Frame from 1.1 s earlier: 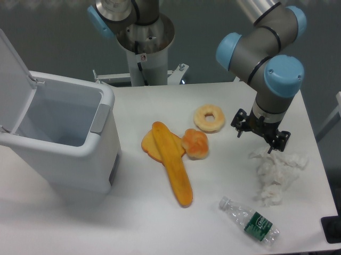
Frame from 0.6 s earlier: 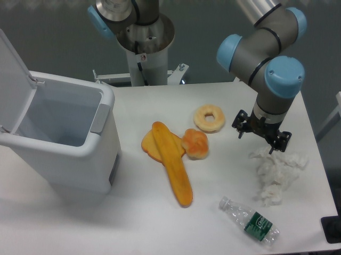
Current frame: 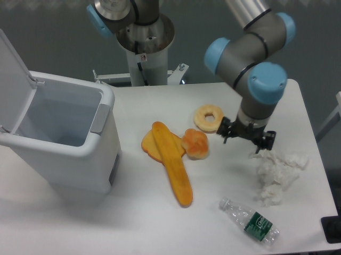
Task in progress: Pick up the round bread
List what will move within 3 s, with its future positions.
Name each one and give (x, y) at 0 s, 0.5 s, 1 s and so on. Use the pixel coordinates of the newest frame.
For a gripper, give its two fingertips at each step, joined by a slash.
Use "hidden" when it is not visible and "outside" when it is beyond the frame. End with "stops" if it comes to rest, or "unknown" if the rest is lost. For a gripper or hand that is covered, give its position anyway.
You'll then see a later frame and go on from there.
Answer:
round orange bread roll: (195, 143) (195, 143) (195, 143) (195, 145) (199, 148) (215, 152) (231, 155)
gripper: (258, 149)/(229, 138) (229, 152)/(201, 146) (215, 148)/(191, 142) (209, 152)/(189, 147) (200, 152)/(200, 152) (207, 154)/(207, 154) (239, 156)/(239, 156)

